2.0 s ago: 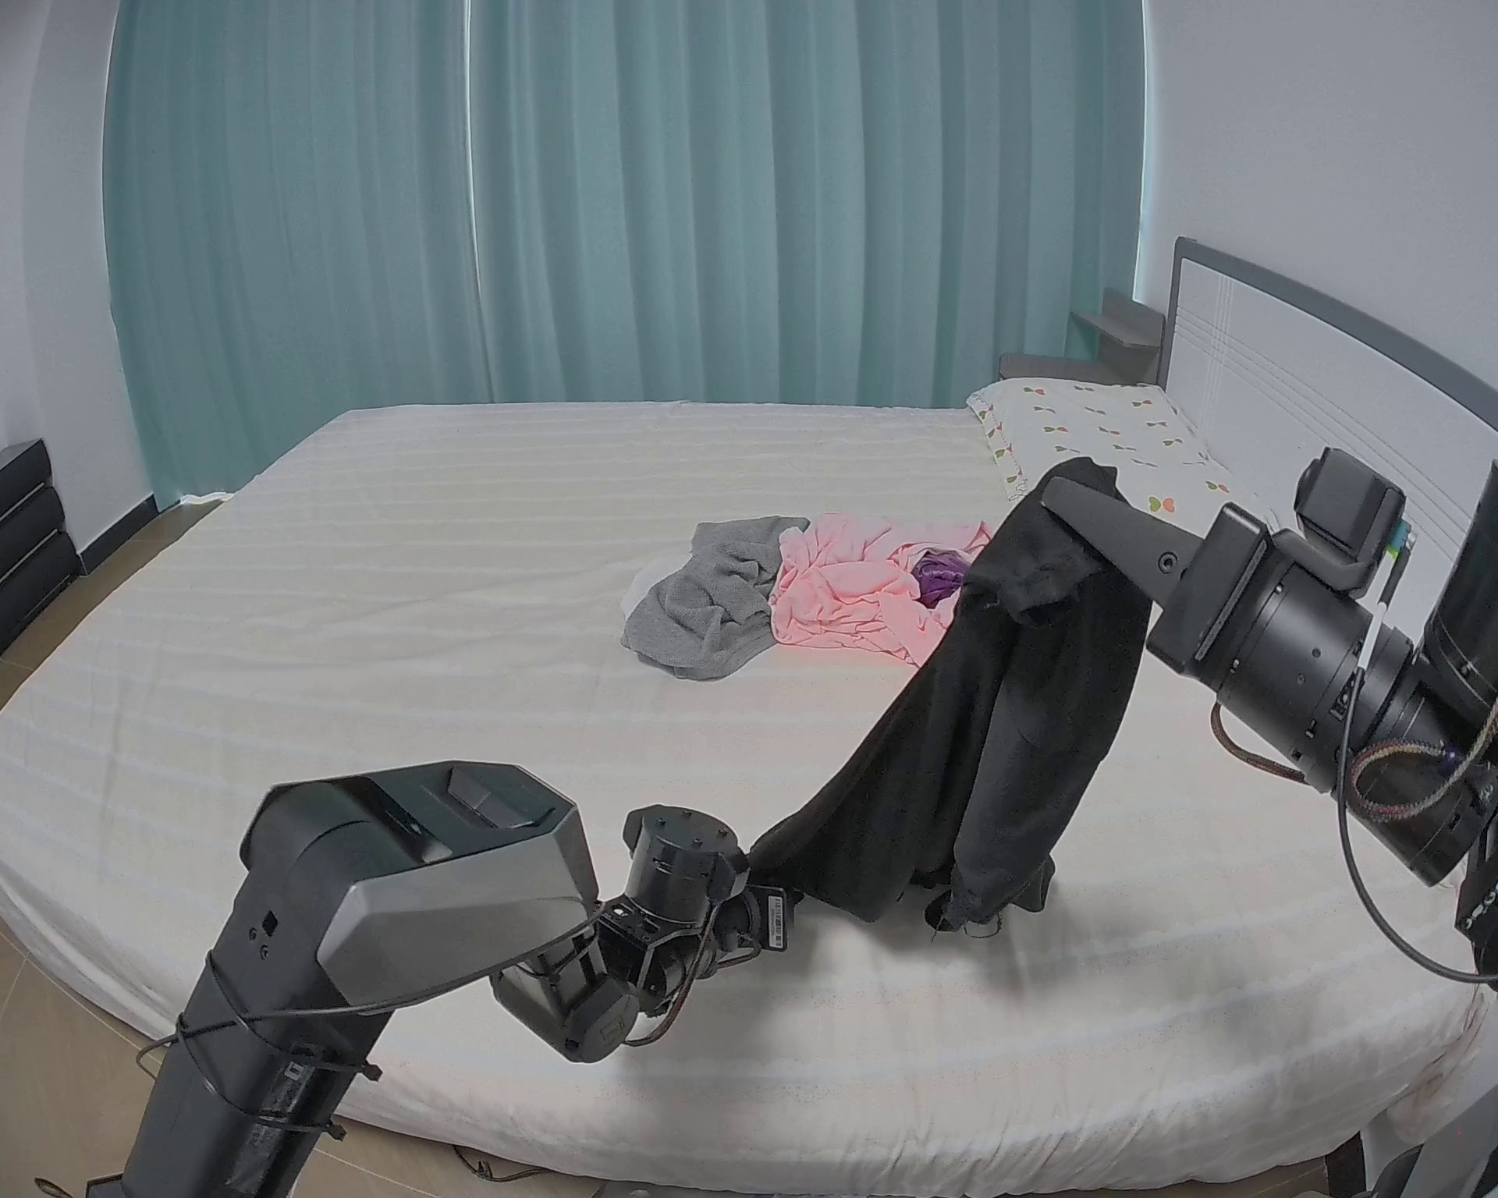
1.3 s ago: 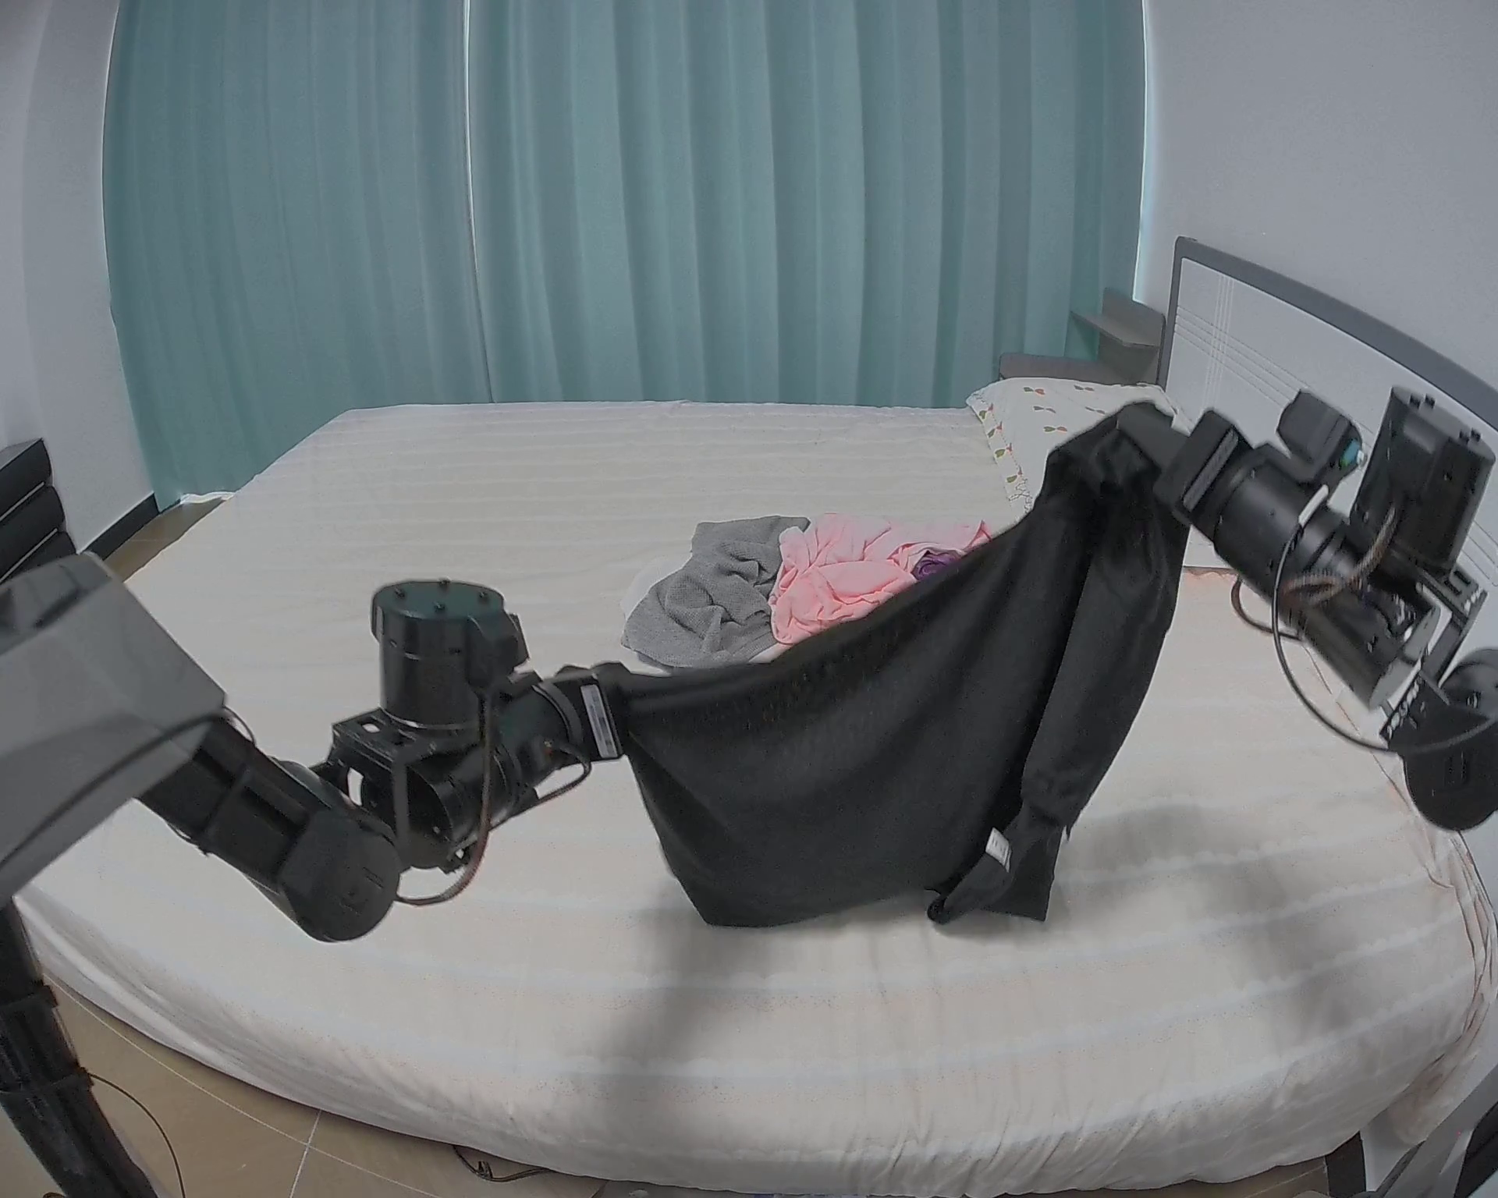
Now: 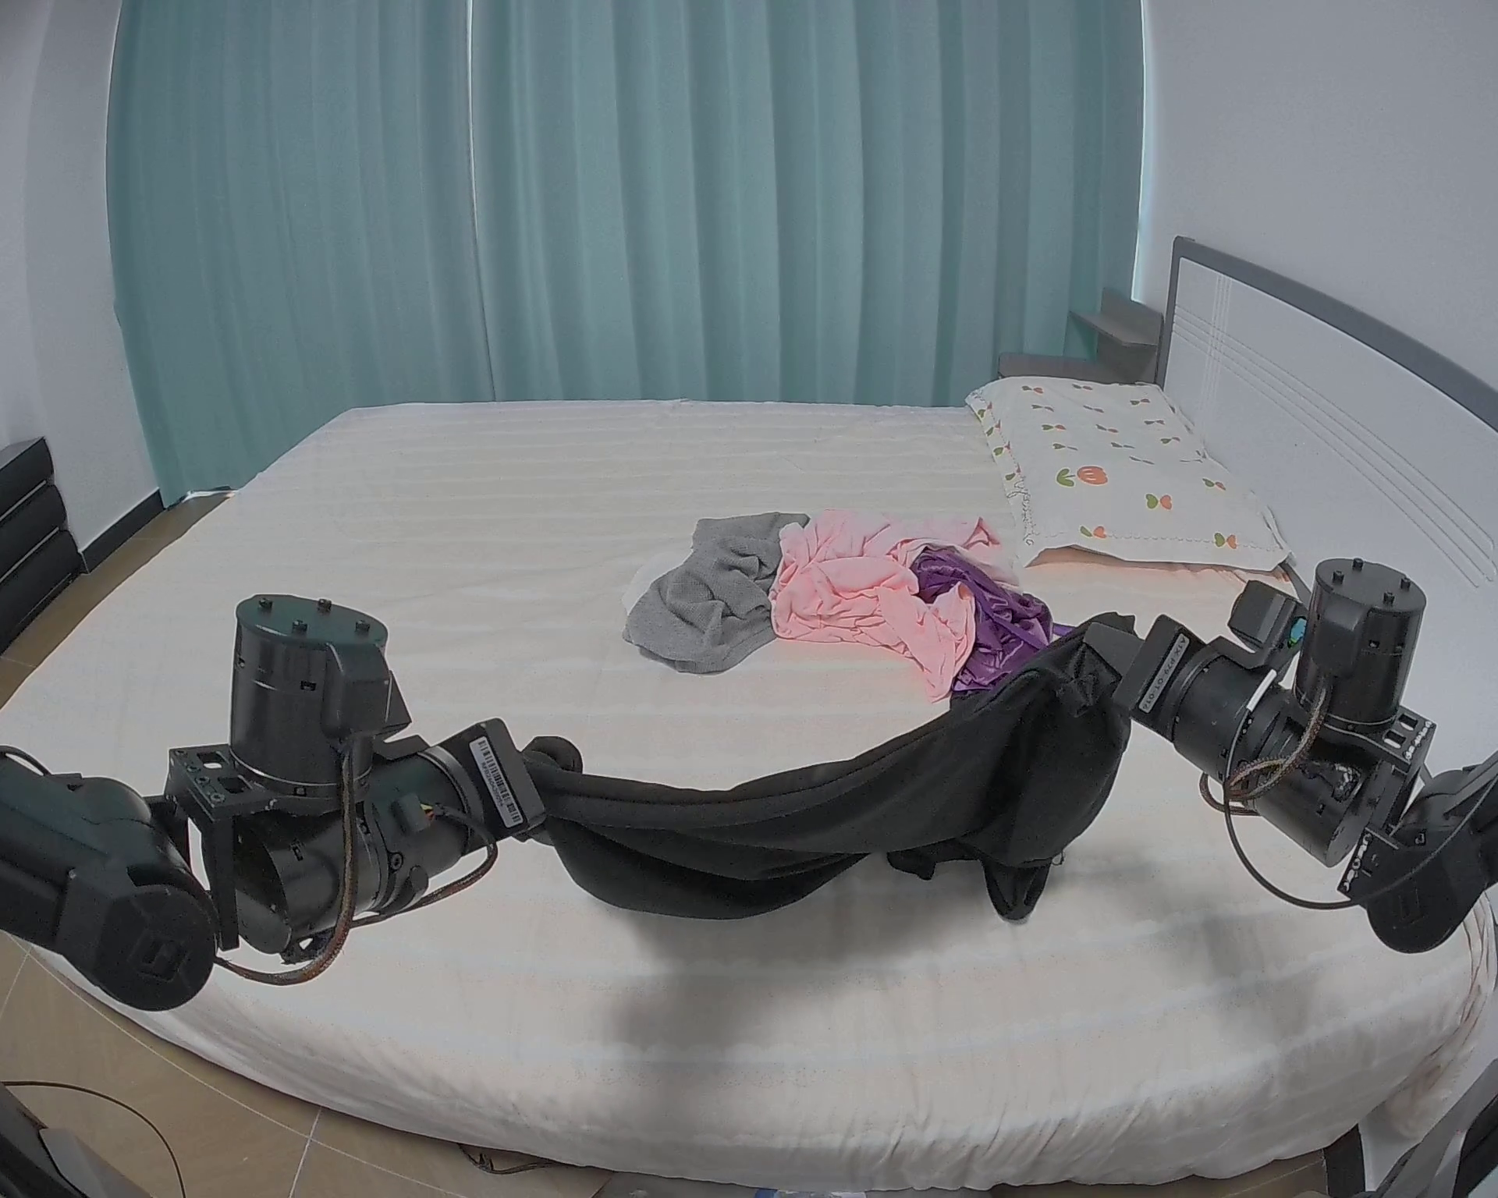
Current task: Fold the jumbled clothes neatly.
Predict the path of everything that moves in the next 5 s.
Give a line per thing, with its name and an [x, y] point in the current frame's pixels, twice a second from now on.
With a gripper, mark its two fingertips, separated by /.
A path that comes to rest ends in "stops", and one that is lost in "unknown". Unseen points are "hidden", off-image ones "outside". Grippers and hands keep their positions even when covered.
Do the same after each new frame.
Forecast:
black T-shirt: [871, 800] [871, 789] [878, 788] [895, 794] [903, 801] [905, 808] [903, 819] [892, 832] [882, 819] [864, 749] [832, 775]
robot's left gripper: [521, 768]/[530, 764] [524, 770]/[532, 765] [518, 769]/[526, 765] [510, 760]/[519, 756] [504, 760]/[513, 755] [503, 752]/[512, 748] [495, 754]/[504, 749] [483, 785]/[491, 781] [460, 795]/[468, 791] [379, 643]/[387, 638] [452, 564]/[460, 558]
robot's right gripper: [1095, 637]/[1100, 641] [1095, 635]/[1100, 639] [1097, 626]/[1102, 630] [1099, 627]/[1104, 631] [1102, 618]/[1107, 622] [1102, 609]/[1107, 613] [1107, 617]/[1112, 621] [1122, 651]/[1127, 655] [1193, 653]/[1198, 657] [1330, 416]/[1332, 423] [1184, 405]/[1189, 411]

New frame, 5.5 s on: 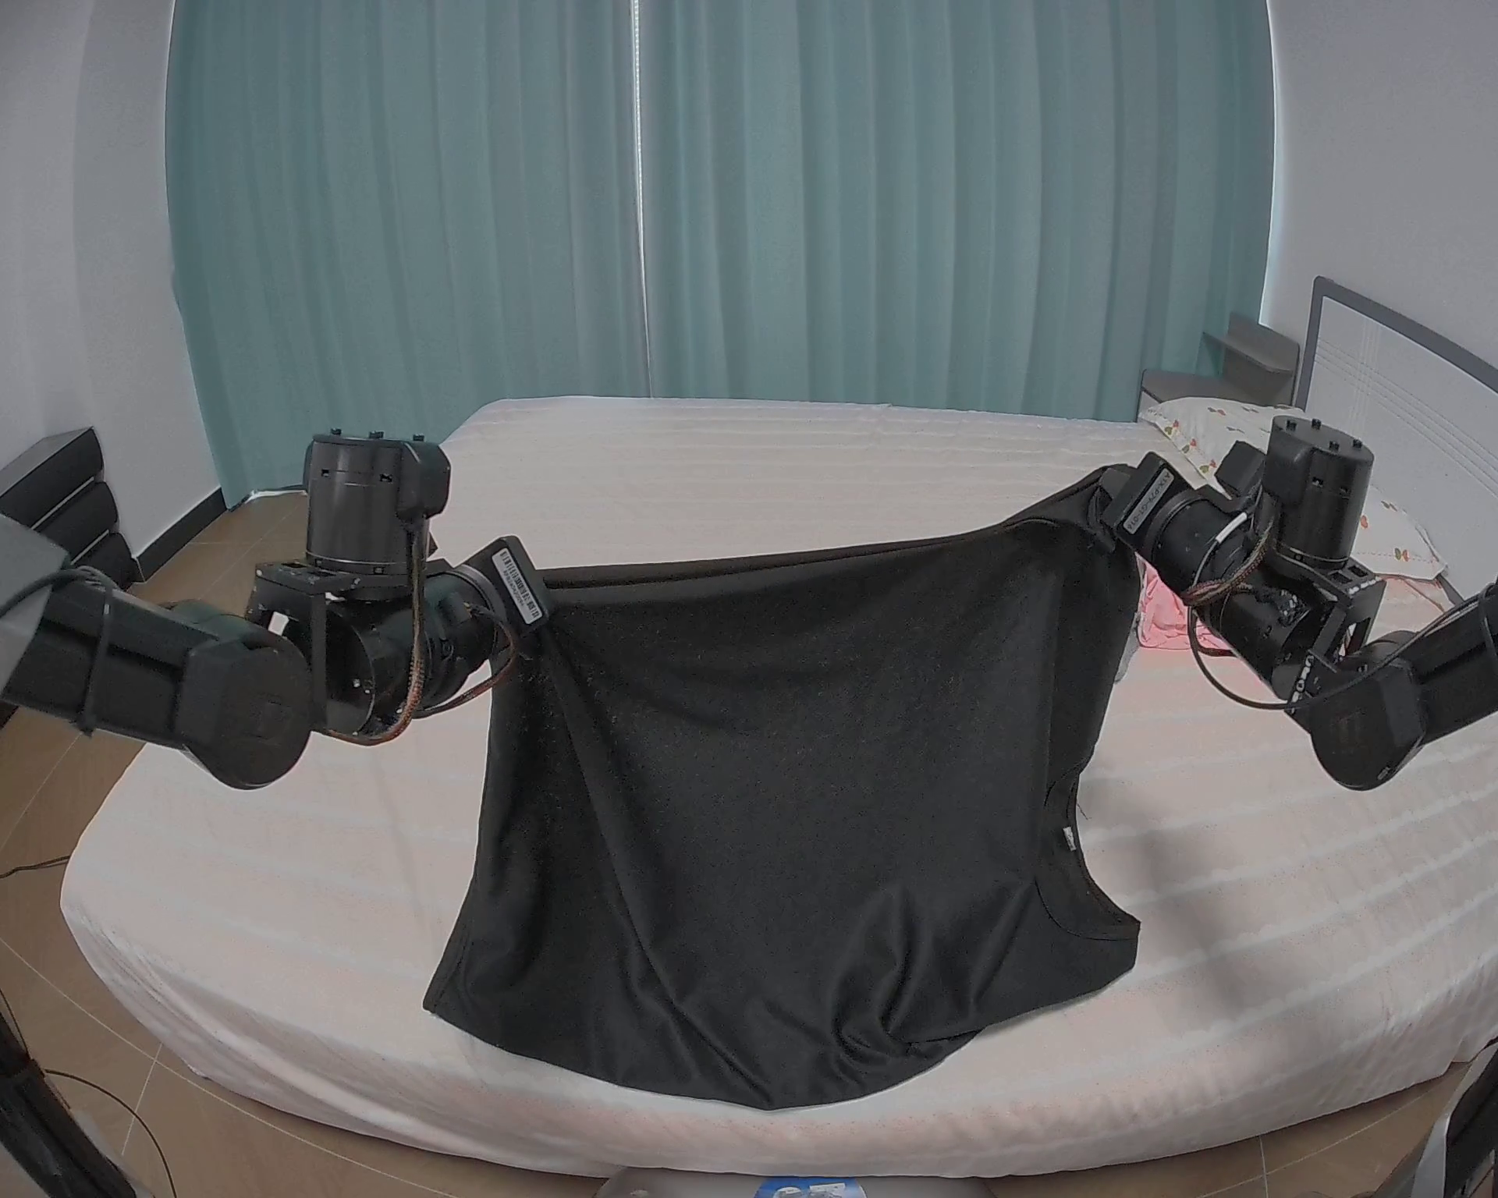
black T-shirt: [801, 800] [797, 839] [785, 884] [778, 896] [777, 900] [777, 901] [777, 901] [777, 901] [779, 899] [786, 891] [786, 889]
robot's left gripper: [516, 600]/[524, 595] [551, 642]/[558, 638] [535, 718]/[604, 676] [492, 732]/[567, 672] [478, 802]/[555, 739] [461, 825]/[530, 743] [465, 843]/[519, 750] [463, 853]/[515, 761] [462, 863]/[515, 772] [462, 867]/[514, 775] [464, 828]/[520, 741]
robot's right gripper: [1112, 486]/[1117, 491] [1063, 560]/[1069, 564] [993, 626]/[1053, 665] [1019, 633]/[1085, 685] [1030, 724]/[1096, 777] [999, 722]/[1065, 779] [937, 697]/[1006, 757] [924, 699]/[991, 756] [915, 639]/[969, 706] [958, 592]/[1012, 657] [995, 686]/[1060, 740]

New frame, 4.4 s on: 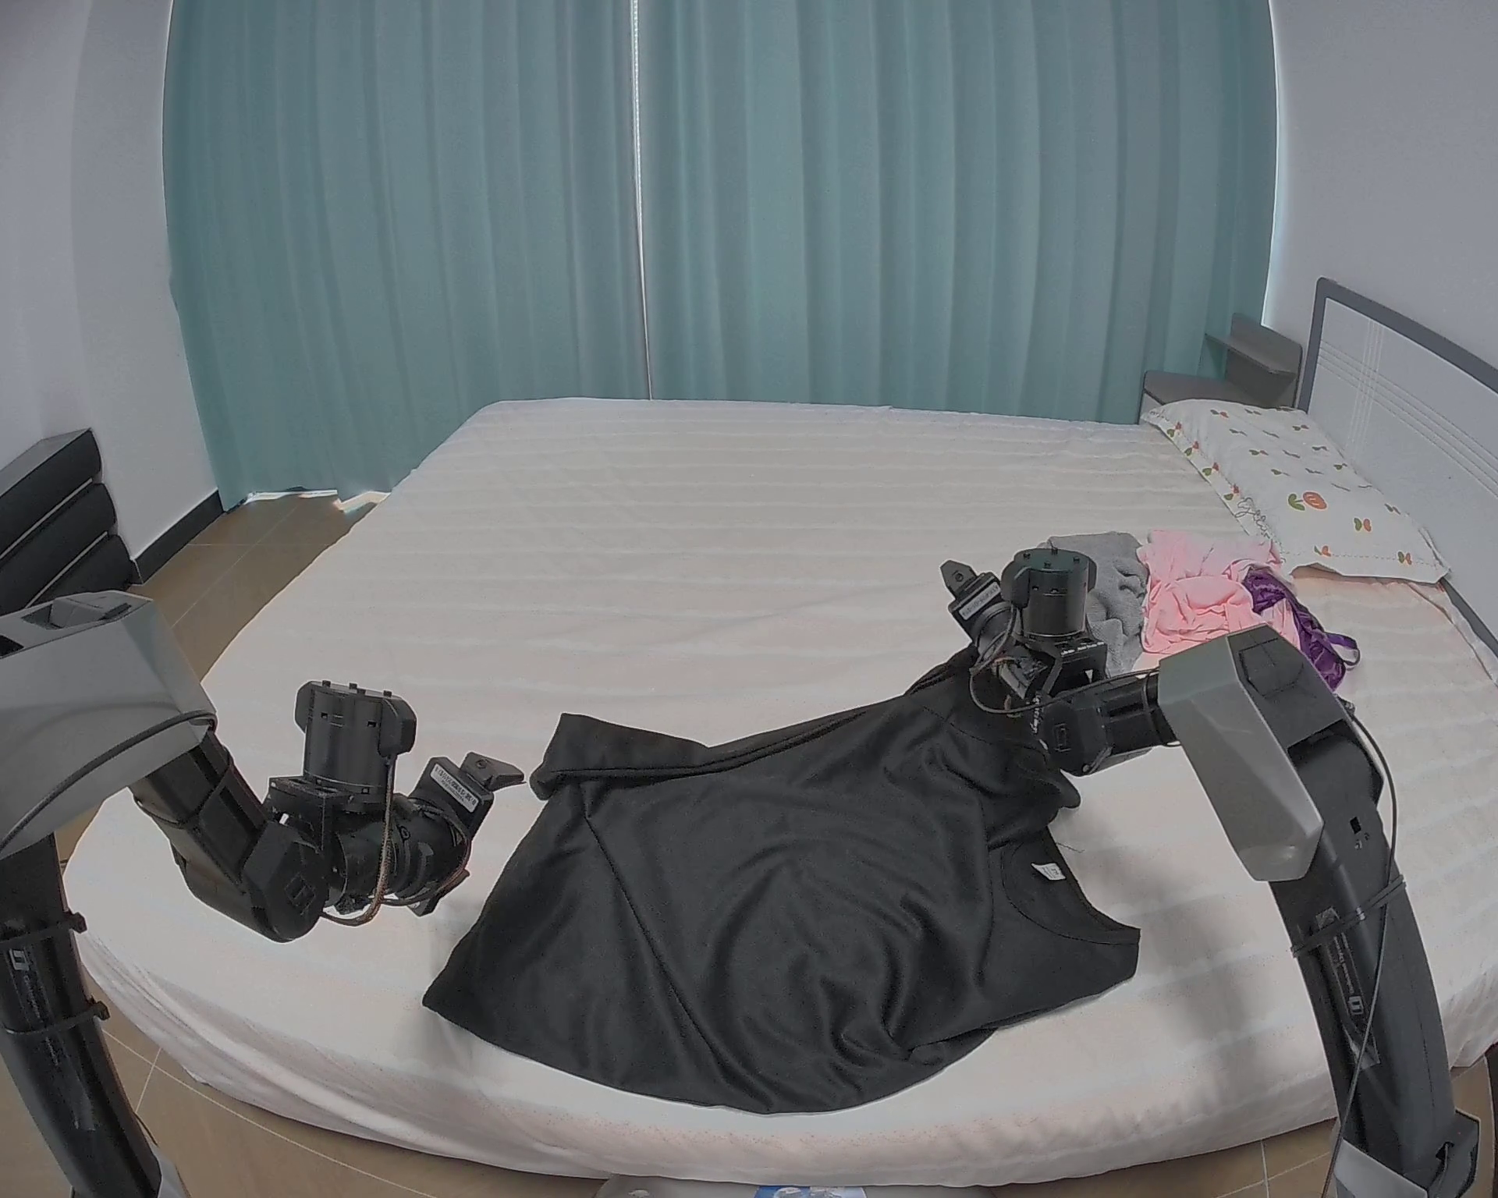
black T-shirt: [786, 891] [786, 889] [786, 888] [786, 887] [784, 882] [777, 880] [777, 875] [742, 810] [742, 832] [742, 854] [742, 859]
robot's left gripper: [462, 867]/[515, 775] [463, 851]/[516, 761] [499, 767]/[562, 695] [545, 758]/[559, 745] [515, 709]/[519, 705] [472, 685]/[476, 681] [469, 690]/[473, 686] [446, 619]/[449, 615] [464, 678]/[472, 670] [426, 741]/[489, 679] [392, 823]/[461, 757]
robot's right gripper: [954, 573]/[1005, 641] [987, 683]/[1052, 736] [1020, 698]/[1084, 752] [1020, 707]/[1084, 760] [1005, 706]/[1068, 757] [972, 708]/[1035, 756] [995, 689]/[998, 693] [1047, 559]/[1050, 563] [1027, 644]/[1034, 651] [1018, 658]/[1076, 713] [1045, 744]/[1105, 799]

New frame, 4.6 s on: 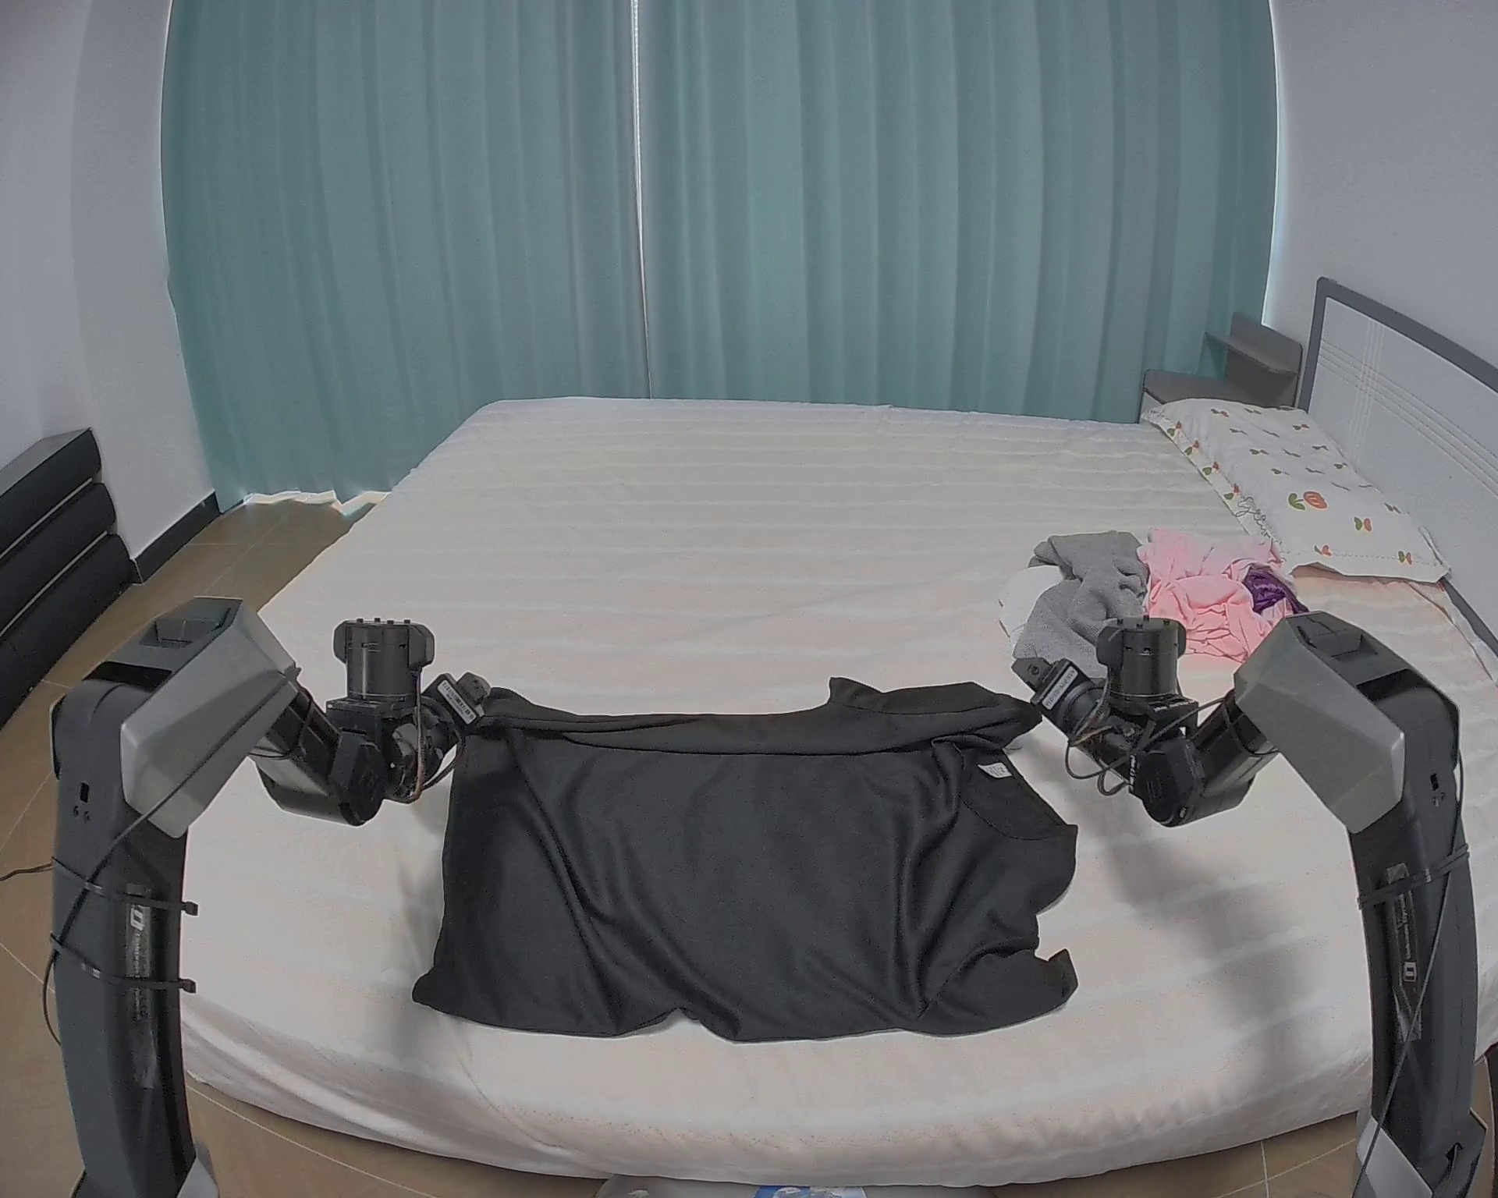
black T-shirt: [742, 859] [742, 859] [742, 859] [742, 847] [746, 820] [730, 812] [719, 824] [719, 824] [716, 824] stops
robot's left gripper: [419, 750]/[482, 688] [389, 854]/[459, 786] [419, 938]/[486, 857] [421, 947]/[487, 865] [428, 937]/[489, 851] [429, 944]/[491, 859] [419, 975]/[484, 898] [398, 960]/[453, 882] [398, 950]/[402, 945] [327, 935]/[331, 931] [319, 933]/[323, 929]
robot's right gripper: [1021, 670]/[1080, 725] [1051, 774]/[1113, 828] [1063, 857]/[1122, 911] [1059, 869]/[1117, 925] [1058, 872]/[1117, 928] [1058, 876]/[1116, 931] [1055, 879]/[1113, 935] [1053, 887]/[1111, 940] [1047, 887]/[1105, 940] [1002, 872]/[1066, 924] [941, 822]/[1013, 877]

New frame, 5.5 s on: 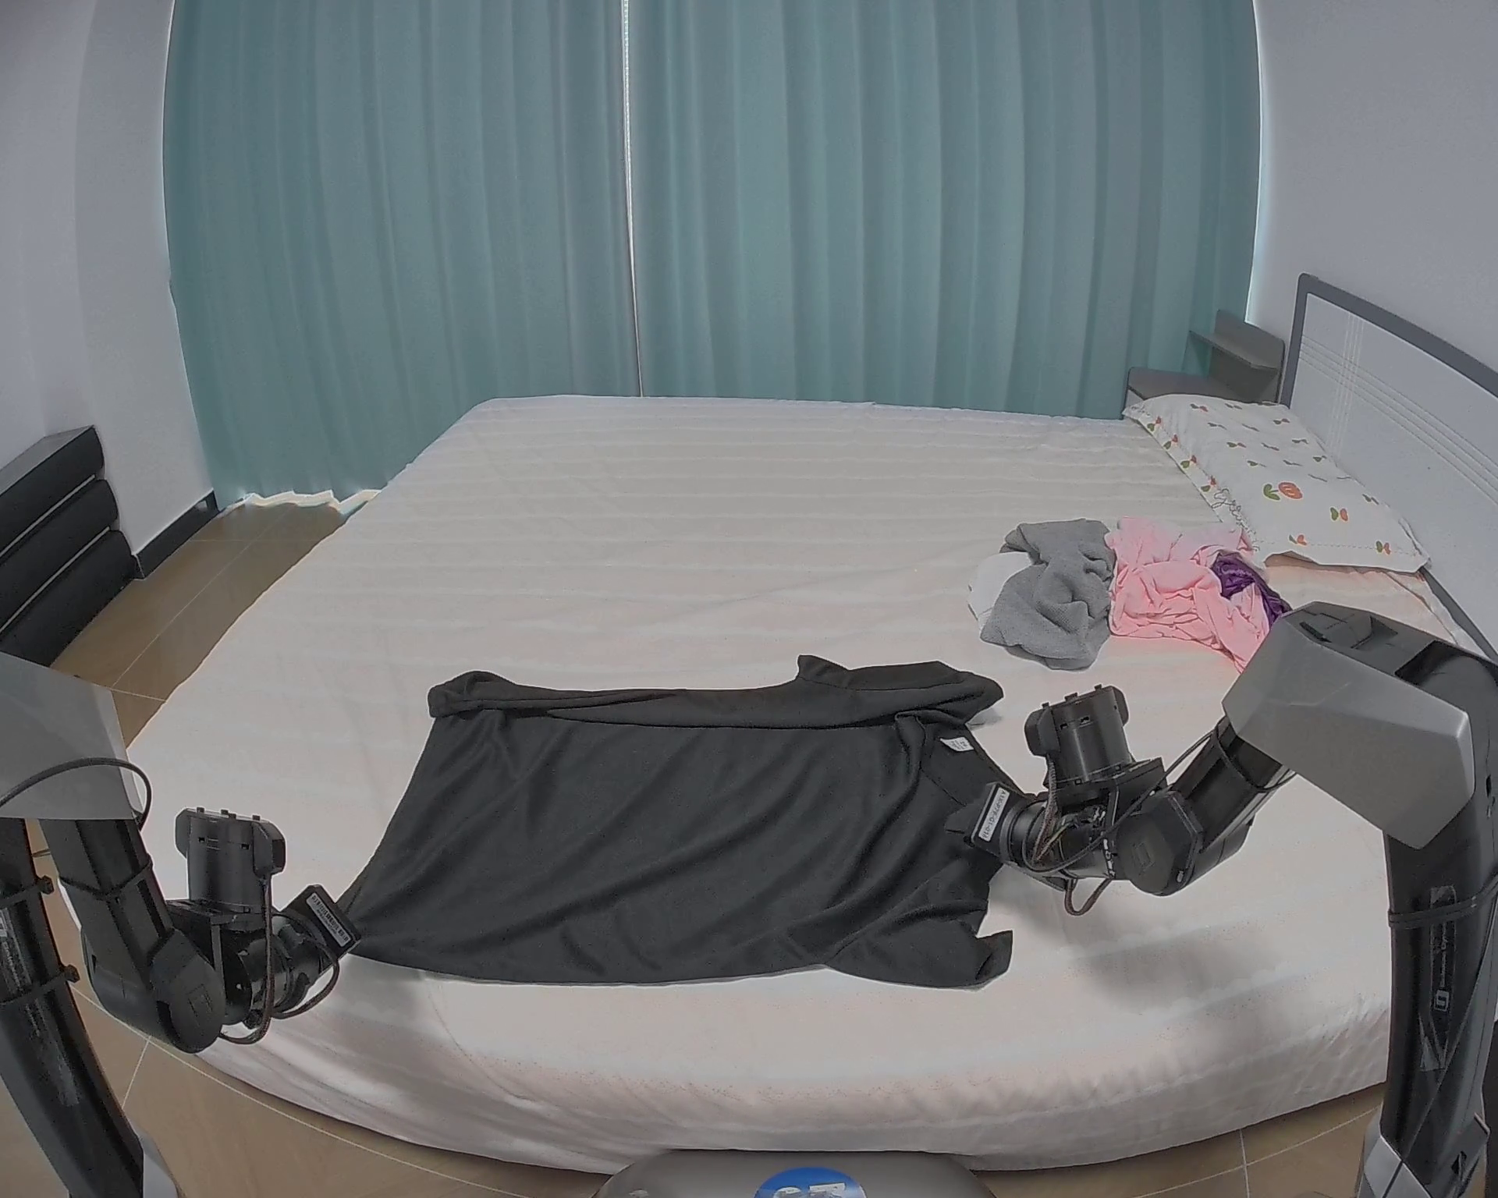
black T-shirt: [702, 824] [700, 812] [698, 800] [696, 790] [695, 790] [695, 793] [695, 793] [700, 803] [726, 842] [732, 860] [738, 878]
robot's left gripper: [330, 937]/[334, 933] [338, 926]/[342, 922] [359, 930]/[363, 926] [333, 902]/[337, 898] [339, 911]/[342, 906] [344, 916]/[348, 912] [345, 917]/[349, 913] [350, 926]/[354, 922] [344, 963]/[349, 960] [341, 1001]/[346, 1000] [349, 1010]/[354, 1008]
robot's right gripper: [954, 826]/[1010, 855] [985, 747]/[989, 750] [966, 715]/[969, 718] [965, 727]/[972, 732] [952, 746]/[1022, 800] [944, 855]/[1022, 903] [904, 864]/[988, 907] [980, 894]/[985, 896] [1084, 988]/[1089, 991] [1106, 1068]/[1111, 1069] [1031, 984]/[1117, 1013]

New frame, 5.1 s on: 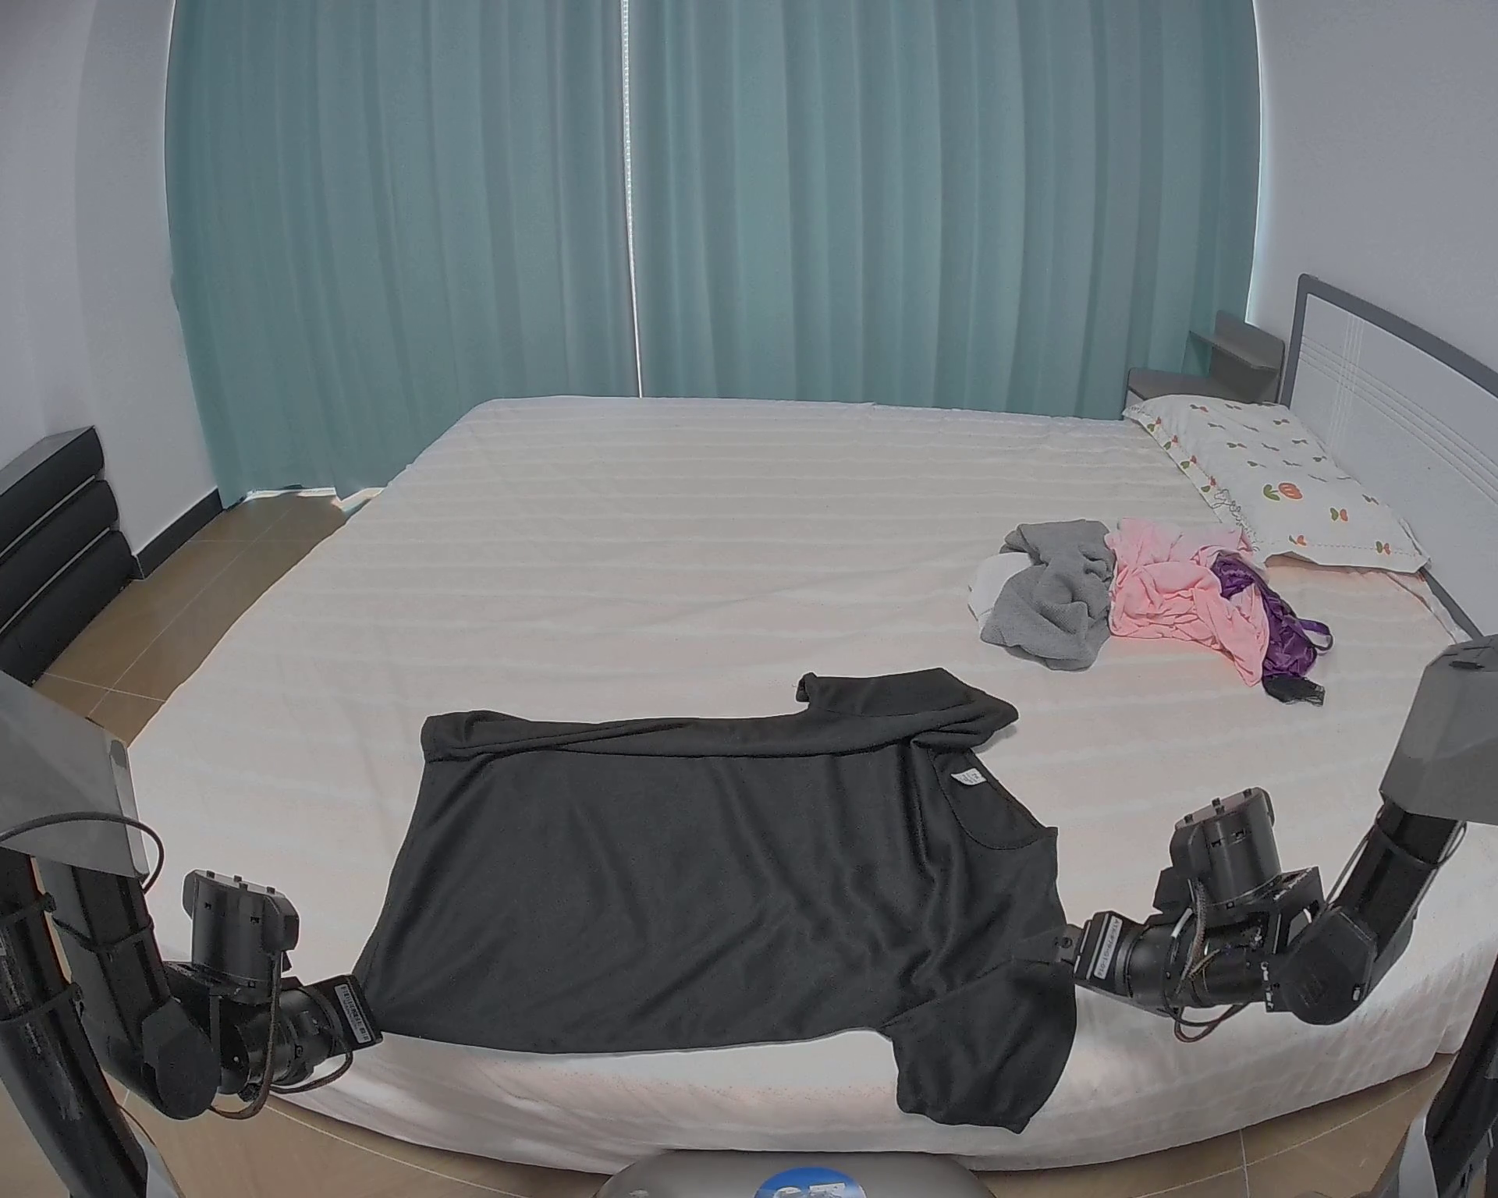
black T-shirt: [740, 882] [740, 882] [745, 884] [747, 887] [747, 889] [750, 890] [765, 895] [775, 914] [775, 941] stops
robot's left gripper: [348, 1010]/[354, 1008] [349, 1013]/[355, 1011] [353, 1024]/[358, 1023] [345, 1031]/[377, 1022] [304, 993]/[391, 961] [300, 966]/[387, 930] [306, 966]/[391, 926] [325, 959]/[407, 913] [344, 882]/[421, 825] [407, 814]/[478, 753] [445, 804]/[494, 762]
robot's right gripper: [1023, 951]/[1106, 985] [1053, 960]/[1065, 966] [1093, 984]/[1098, 986] [1076, 988]/[1120, 1007] [1059, 920]/[1132, 968] stops

